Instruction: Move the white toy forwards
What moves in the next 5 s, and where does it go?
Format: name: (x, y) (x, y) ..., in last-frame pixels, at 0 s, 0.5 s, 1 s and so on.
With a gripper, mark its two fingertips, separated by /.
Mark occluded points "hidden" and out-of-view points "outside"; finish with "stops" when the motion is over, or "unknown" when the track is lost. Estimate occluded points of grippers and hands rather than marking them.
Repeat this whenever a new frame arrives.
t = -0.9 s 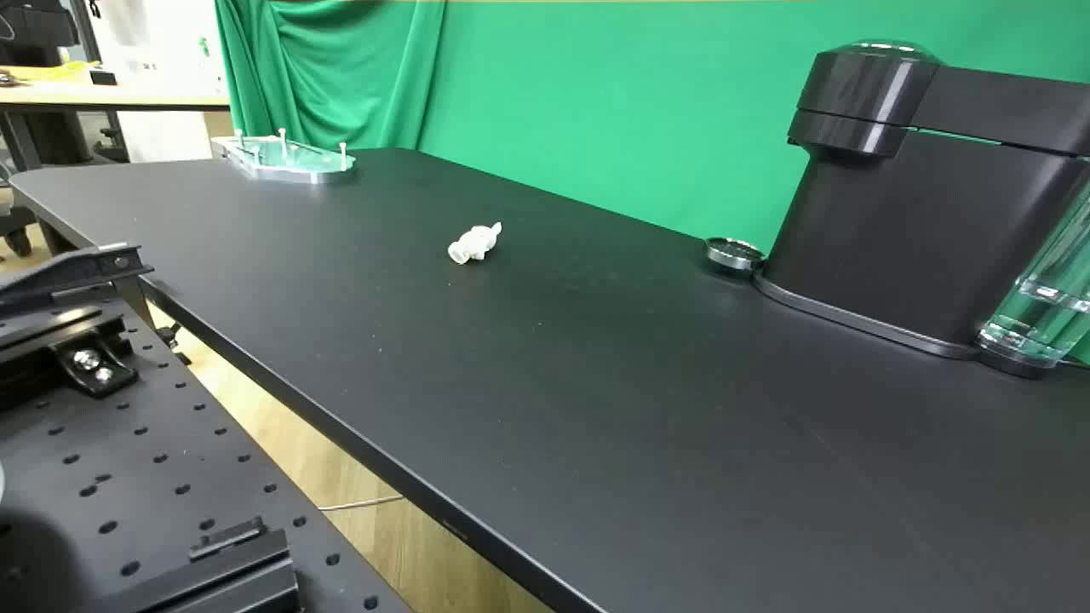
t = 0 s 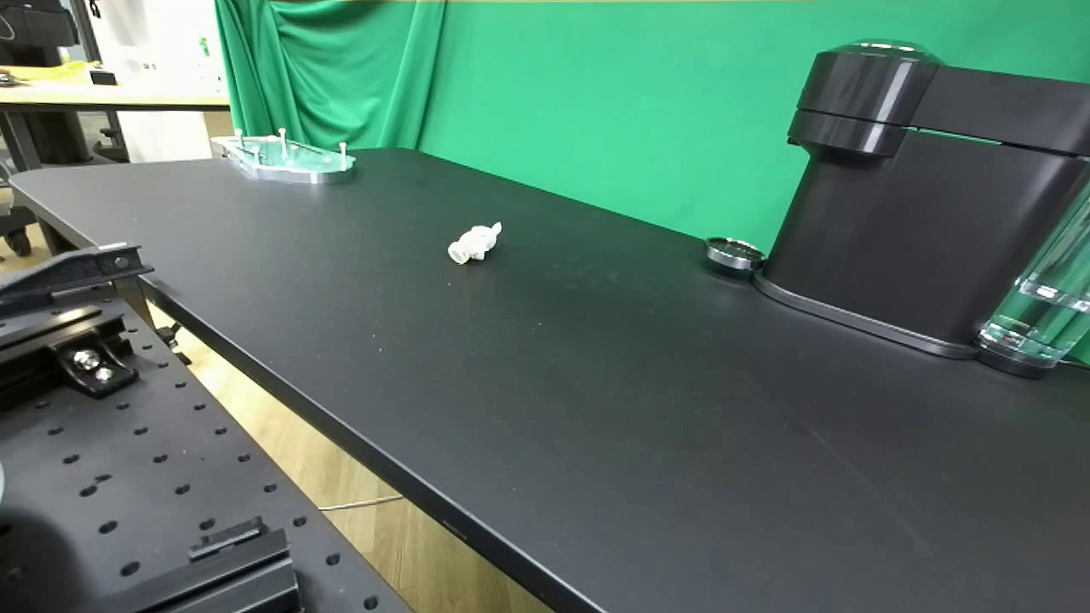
white toy figurine: (475, 243) (475, 243) (475, 243) (475, 243) (475, 243) (475, 243) (475, 243) (482, 233) (505, 208) (496, 235) (494, 282)
gripper: outside outside (564, 63)/(482, 54) (524, 164)/(452, 148) (516, 209)/(448, 191) (515, 236)/(451, 220) (501, 252)/(463, 243) (498, 244)/(475, 238) (531, 213)/(507, 207) (521, 240)/(498, 231) (520, 282)/(497, 272)

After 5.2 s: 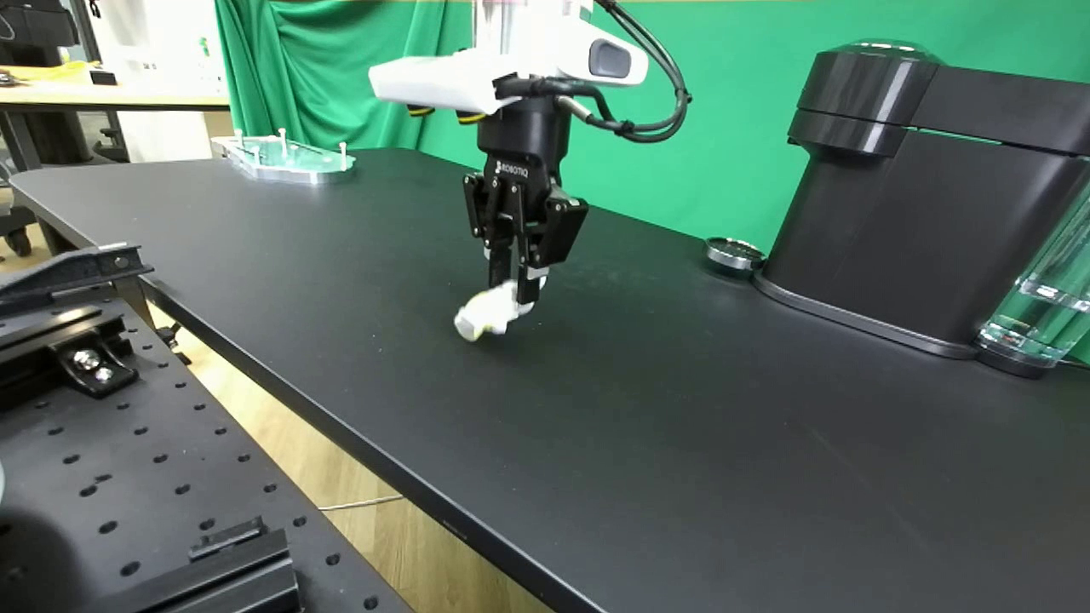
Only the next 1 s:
gripper: (527, 299)/(501, 286) (552, 301)/(497, 274) (548, 237)/(491, 214)

